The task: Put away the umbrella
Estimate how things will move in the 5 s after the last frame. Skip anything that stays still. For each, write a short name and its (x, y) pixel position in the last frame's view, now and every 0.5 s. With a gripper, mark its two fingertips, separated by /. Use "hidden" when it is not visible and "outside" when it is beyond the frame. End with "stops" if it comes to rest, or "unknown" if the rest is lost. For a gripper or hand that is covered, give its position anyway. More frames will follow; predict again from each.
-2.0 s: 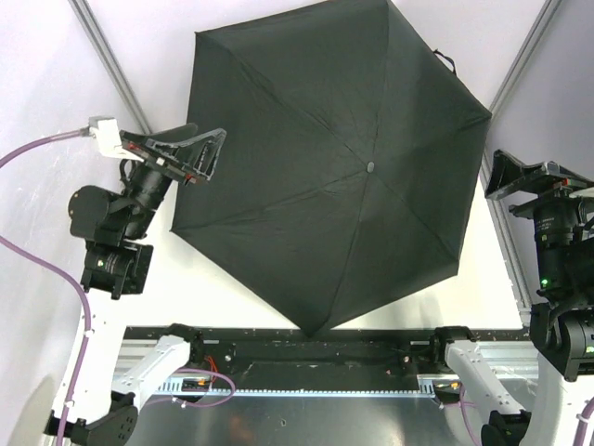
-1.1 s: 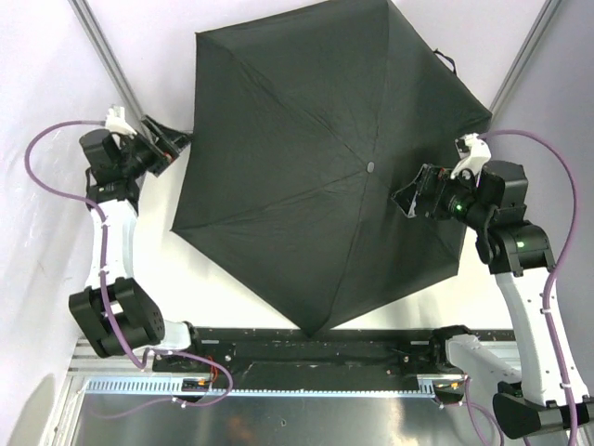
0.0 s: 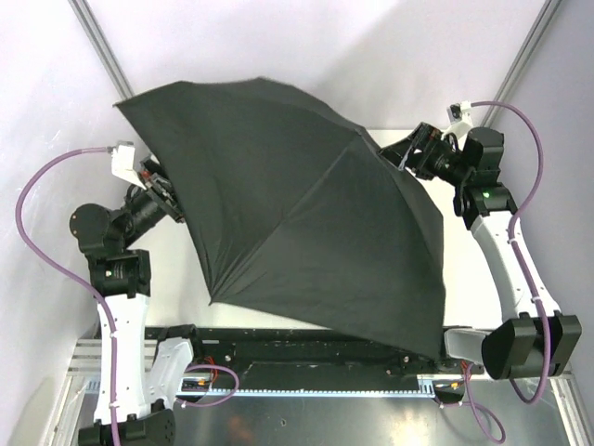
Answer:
black umbrella: (297, 209) (295, 206) (297, 194) (300, 181) (302, 167) (302, 156) (297, 115) (305, 94) (315, 91) (320, 91) (334, 93)
robot's left gripper: (213, 171)/(226, 182) (210, 149)/(215, 139) (220, 147)/(226, 134) (255, 193)/(267, 187) (264, 173)/(288, 172) (311, 192)/(326, 193) (320, 168)/(321, 168) (331, 164)/(331, 164) (336, 167)/(337, 167) (348, 171)/(348, 171) (351, 199)/(355, 197)
robot's right gripper: (379, 152)/(399, 159) (401, 107)/(432, 117) (407, 188)/(438, 193) (389, 192)/(398, 193) (435, 161)/(466, 177) (440, 187)/(474, 198) (460, 201)/(504, 203) (335, 247)/(354, 241) (311, 241)/(325, 237) (316, 235)/(316, 235) (329, 228)/(330, 228)

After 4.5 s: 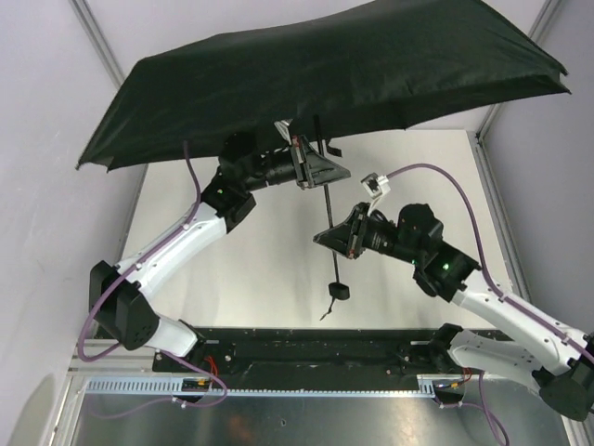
black umbrella: (320, 91) (335, 93) (348, 95) (351, 97) (351, 111) (348, 111) (345, 110) (360, 102) (361, 118) (360, 134) (351, 146)
robot's left gripper: (348, 171)/(349, 171) (351, 200)/(355, 197) (354, 199)/(354, 199) (355, 203)/(355, 203) (352, 219)/(352, 219) (349, 223)/(349, 223) (347, 220)/(348, 220) (357, 272)/(358, 272) (351, 238)/(351, 238) (355, 219)/(355, 219) (350, 206)/(350, 206)
robot's right gripper: (316, 236)/(316, 236) (329, 228)/(330, 228) (337, 223)/(359, 220) (363, 166)/(371, 178) (346, 108)/(344, 123) (345, 90)/(342, 99) (340, 96)/(340, 97) (354, 79)/(354, 81) (354, 142)/(355, 145) (340, 159)/(341, 160) (329, 178)/(330, 179)

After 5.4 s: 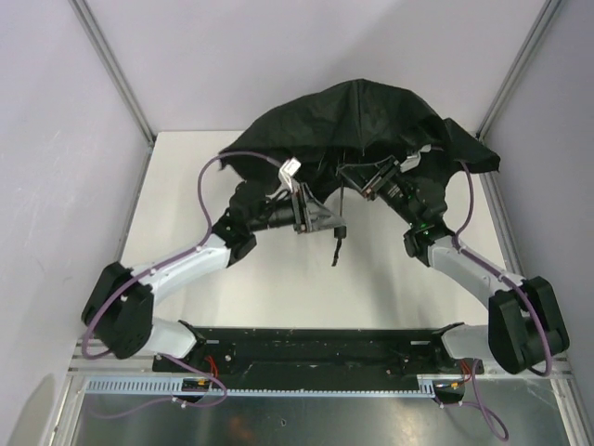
black umbrella: (360, 139) (403, 104) (364, 166) (359, 179) (351, 186) (340, 189) (327, 190) (329, 201) (329, 209) (330, 210) (320, 204)
robot's left gripper: (339, 224)/(345, 222) (307, 241)/(312, 260) (245, 133)/(261, 142) (295, 171)/(315, 180) (322, 158)/(333, 164) (323, 167)/(323, 167) (308, 159)/(308, 159) (295, 166)/(305, 172) (297, 167)/(307, 171) (303, 163)/(315, 172) (326, 170)/(333, 174)
robot's right gripper: (340, 165)/(341, 167) (378, 130)/(378, 130) (346, 186)/(345, 184) (338, 203)/(337, 200) (334, 212)/(332, 209) (336, 215)/(334, 203) (326, 233)/(337, 215) (323, 228)/(324, 228) (328, 232)/(328, 231) stops

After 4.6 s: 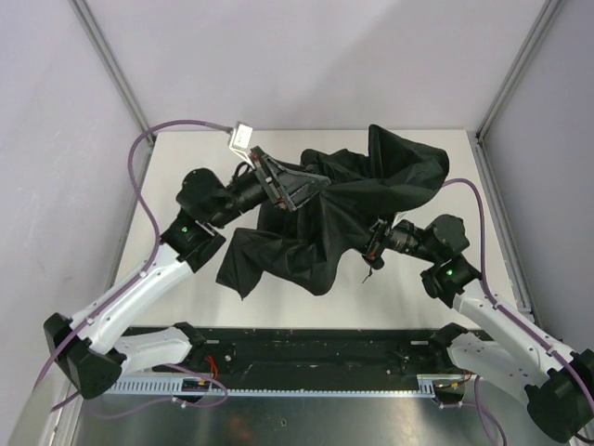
black umbrella: (330, 210) (317, 202) (300, 195) (283, 192) (277, 192) (275, 191) (276, 195) (284, 187) (288, 183) (288, 185) (292, 187)
robot's left gripper: (315, 170)/(329, 178) (328, 171)/(331, 173) (297, 149)/(302, 149) (280, 147)/(287, 145) (272, 149)/(280, 146) (262, 144)/(269, 141) (257, 150)/(264, 146) (257, 155)/(264, 151) (267, 156)/(273, 154) (265, 149)/(271, 149) (274, 154)/(280, 156)
robot's right gripper: (331, 232)/(331, 231) (330, 236)/(331, 234) (340, 245)/(357, 231) (290, 246)/(318, 219) (302, 246)/(302, 246) (273, 293)/(290, 265) (243, 277)/(243, 277) (247, 249)/(247, 249) (272, 213)/(272, 213) (292, 304)/(306, 276) (326, 251)/(350, 223)

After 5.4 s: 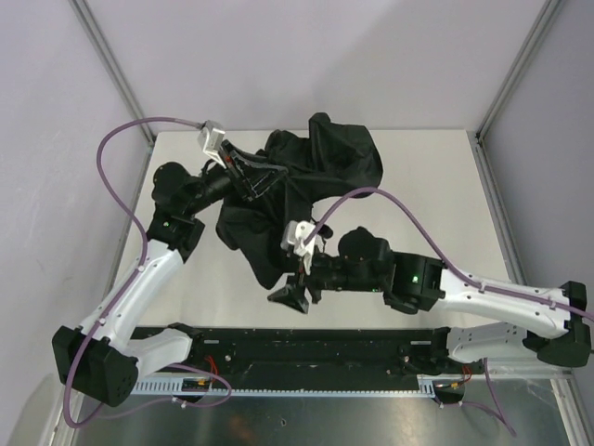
black umbrella: (295, 192) (297, 198) (300, 204) (301, 200) (304, 194) (308, 189) (303, 193) (303, 204) (297, 227) (295, 229) (297, 205)
robot's left gripper: (281, 162)/(286, 167) (285, 184)/(289, 192) (286, 191)/(288, 202) (285, 185)/(288, 196) (283, 182)/(286, 193) (274, 162)/(279, 171) (275, 169)/(279, 179) (277, 173)/(281, 183) (282, 203)/(282, 215) (283, 209)/(283, 222) (285, 186)/(286, 198)
robot's right gripper: (268, 296)/(275, 271) (361, 249)/(390, 222) (355, 237)/(380, 212) (376, 208)/(389, 205) (374, 207)/(374, 207) (361, 275)/(361, 275) (319, 281)/(318, 279) (347, 286)/(354, 268) (372, 227)/(400, 212) (386, 191)/(402, 197) (379, 179)/(380, 179)

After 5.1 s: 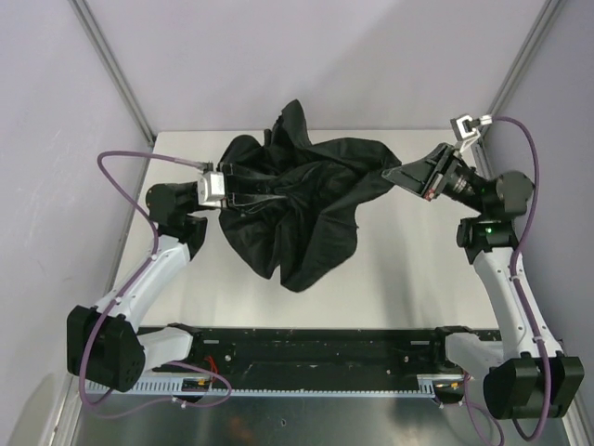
black umbrella: (297, 198) (300, 189) (305, 193) (306, 190) (301, 193) (301, 199) (309, 214) (312, 222) (308, 218) (310, 190) (308, 175)
robot's left gripper: (285, 180)/(286, 193) (282, 172)/(284, 184) (282, 178)/(284, 190) (276, 172)/(280, 183) (270, 159)/(272, 165) (280, 176)/(282, 184) (287, 188)/(287, 197) (306, 198)/(305, 208) (308, 180)/(308, 189) (295, 151)/(299, 157) (281, 141)/(287, 142)
robot's right gripper: (382, 172)/(382, 172) (379, 190)/(376, 177) (379, 171)/(379, 171) (388, 186)/(386, 171) (388, 180)/(407, 177) (319, 178)/(328, 172) (363, 168)/(377, 159) (312, 199)/(315, 197) (319, 195)/(340, 182) (326, 232)/(345, 209) (271, 248)/(271, 248)

